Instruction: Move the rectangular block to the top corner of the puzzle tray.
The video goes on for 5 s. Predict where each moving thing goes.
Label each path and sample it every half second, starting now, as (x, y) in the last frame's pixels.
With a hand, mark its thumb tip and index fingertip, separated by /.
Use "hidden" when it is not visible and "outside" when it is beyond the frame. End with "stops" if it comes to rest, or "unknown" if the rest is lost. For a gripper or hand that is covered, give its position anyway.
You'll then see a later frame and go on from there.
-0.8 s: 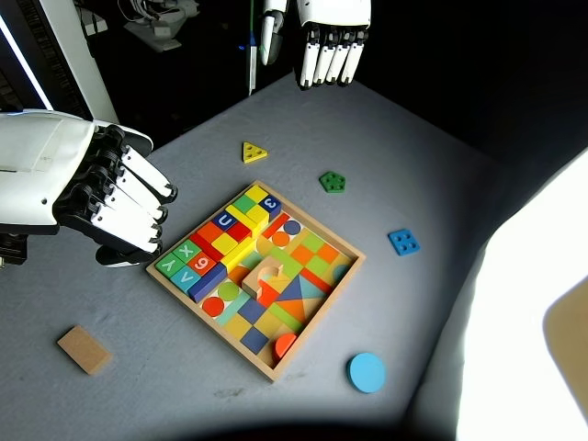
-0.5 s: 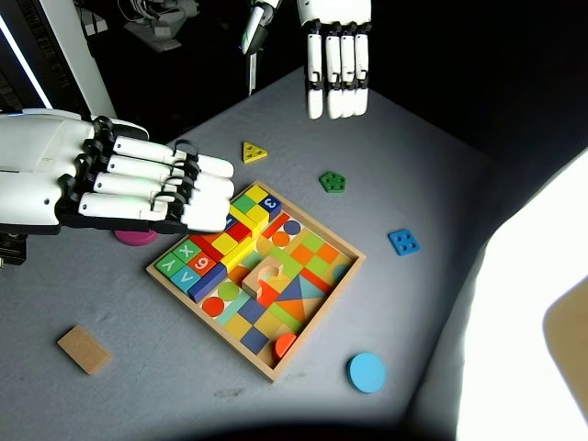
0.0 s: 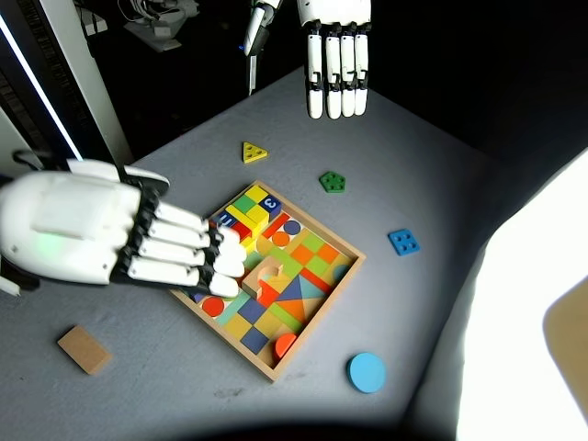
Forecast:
left robot hand: (167, 186)/(237, 237) (198, 209)/(267, 273) (224, 208)/(289, 266) (234, 210)/(295, 265) (235, 213)/(294, 267) (236, 214)/(295, 269) (238, 214)/(297, 270) (236, 217)/(294, 272) (236, 218)/(293, 273) (234, 222)/(292, 279) (235, 245)/(295, 311)

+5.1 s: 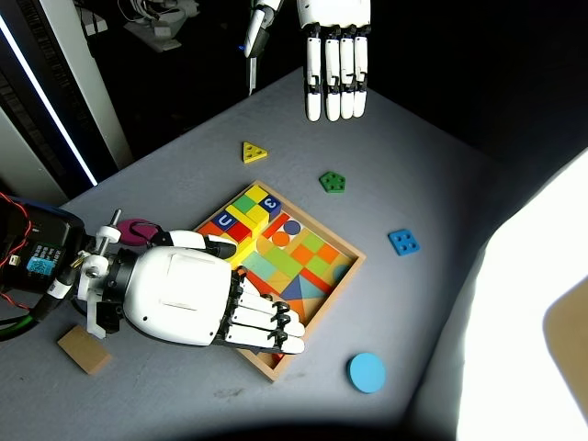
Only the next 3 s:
left robot hand: (235, 250)/(296, 318) (243, 266)/(304, 338) (249, 272)/(310, 346) (257, 274)/(318, 351) (254, 256)/(319, 333) (229, 216)/(285, 291) (197, 176)/(230, 257)

